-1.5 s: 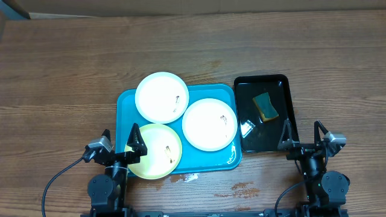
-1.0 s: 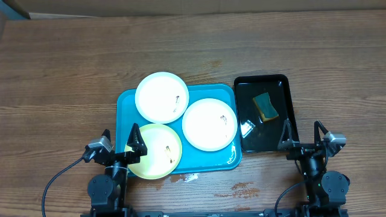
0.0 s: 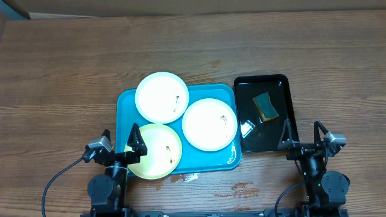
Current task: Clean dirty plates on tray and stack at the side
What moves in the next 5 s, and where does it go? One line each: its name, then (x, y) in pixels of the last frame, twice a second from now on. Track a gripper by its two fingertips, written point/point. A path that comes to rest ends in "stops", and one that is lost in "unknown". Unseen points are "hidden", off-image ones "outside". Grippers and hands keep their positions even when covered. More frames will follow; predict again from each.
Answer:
robot's left gripper: (108, 130)/(134, 124) (108, 130)/(134, 124) (105, 130)/(132, 124) (98, 122)/(130, 118) (112, 97)/(144, 90) (164, 105)/(183, 104) (175, 98)/(197, 99) (175, 100)/(197, 100) (184, 114)/(207, 115) (182, 118)/(204, 118) (182, 117)/(205, 118)
robot's right gripper: (287, 121)/(316, 122) (287, 121)/(316, 122) (287, 121)/(316, 122) (287, 121)/(316, 122) (287, 121)/(316, 122) (287, 122)/(312, 126) (295, 101)/(327, 111) (271, 90)/(301, 96) (263, 92)/(290, 96) (259, 110)/(282, 111) (254, 116)/(269, 115)

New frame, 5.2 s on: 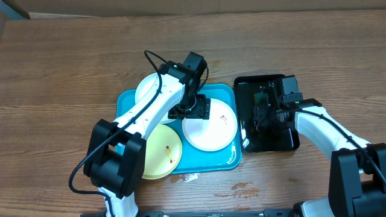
robot's left gripper: (182, 117)/(205, 117) (182, 119)/(204, 120) (178, 129)/(194, 129) (183, 128)/(191, 128) stops
robot's right gripper: (254, 116)/(270, 115) (256, 114)/(273, 113) (256, 114)/(273, 114) (255, 113)/(272, 113) (256, 117)/(271, 116) (256, 113)/(272, 112) (260, 117)/(270, 117) (258, 116)/(274, 116) (254, 97)/(271, 97) (254, 102)/(269, 102) (256, 108)/(273, 108)

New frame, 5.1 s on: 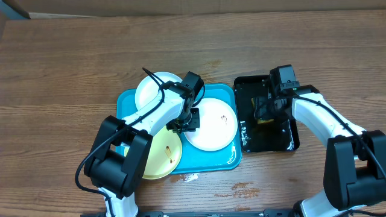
green and yellow sponge: (262, 111) (262, 111) (262, 111) (262, 111) (262, 111) (264, 112) (266, 112) (267, 113) (267, 114) (264, 114) (248, 117)
robot's left gripper: (183, 130)/(190, 129) (184, 129)/(190, 129) (184, 129)/(190, 129) (184, 129)/(190, 129) (185, 129)/(190, 129) (183, 129)/(193, 128) (187, 131)/(187, 131) (179, 133)/(186, 133) stops
robot's right gripper: (256, 111)/(273, 111) (253, 109)/(270, 109) (256, 112)/(272, 112) (252, 110)/(275, 110) (257, 108)/(269, 108) (264, 112)/(264, 112) (266, 106)/(267, 107) (266, 112)/(267, 112) (269, 113)/(269, 113) (267, 114)/(267, 114) (246, 113)/(247, 113)

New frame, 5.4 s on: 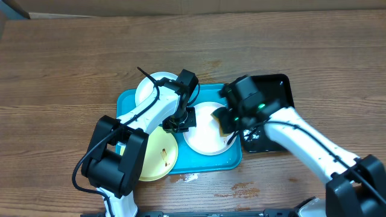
white plate: (210, 128) (210, 128) (210, 128) (210, 127) (210, 127) (210, 127) (210, 128) (210, 127) (210, 124) (210, 121) (209, 120)
green and yellow sponge: (223, 122) (220, 125) (219, 126) (217, 127) (221, 131) (223, 132) (223, 133) (223, 134) (223, 128) (220, 117) (218, 111)
robot's right gripper: (223, 122)/(223, 122) (222, 121)/(222, 121) (220, 125)/(220, 124) (212, 130)/(230, 123) (216, 134)/(231, 128) (226, 134)/(226, 134) (226, 140)/(227, 139) (227, 136)/(227, 136) (226, 131)/(226, 131) (228, 123)/(228, 123) (228, 115)/(228, 115)

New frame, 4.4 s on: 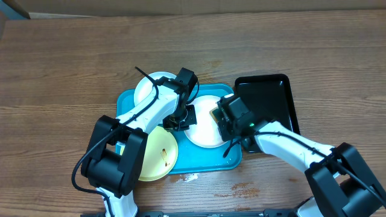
green and yellow sponge: (221, 119) (219, 112) (217, 106) (209, 105) (208, 97) (219, 108) (221, 111) (218, 114) (219, 108) (220, 123) (230, 120)
robot's right gripper: (227, 125)/(227, 125) (228, 116)/(228, 116) (223, 112)/(223, 112) (215, 109)/(215, 109) (220, 101)/(220, 101) (224, 111)/(224, 111) (227, 115)/(227, 115) (221, 122)/(221, 122) (225, 110)/(225, 110) (223, 123)/(223, 123) (230, 116)/(230, 116)

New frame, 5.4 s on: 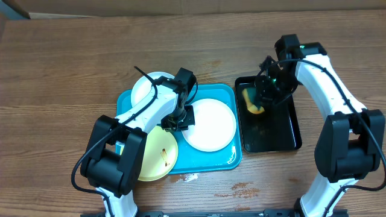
green and yellow sponge: (253, 101) (262, 108) (261, 109) (260, 109) (261, 110) (262, 109) (262, 109) (263, 108) (263, 108) (262, 108) (263, 100)
robot's right gripper: (257, 104)/(257, 104) (259, 111)/(271, 114) (251, 106)/(267, 108) (253, 98)/(271, 98) (262, 106)/(263, 106) (256, 114)/(274, 116) (253, 112)/(272, 114) (255, 99)/(265, 100) (250, 99)/(272, 101) (261, 108)/(262, 108) (262, 98)/(263, 98)

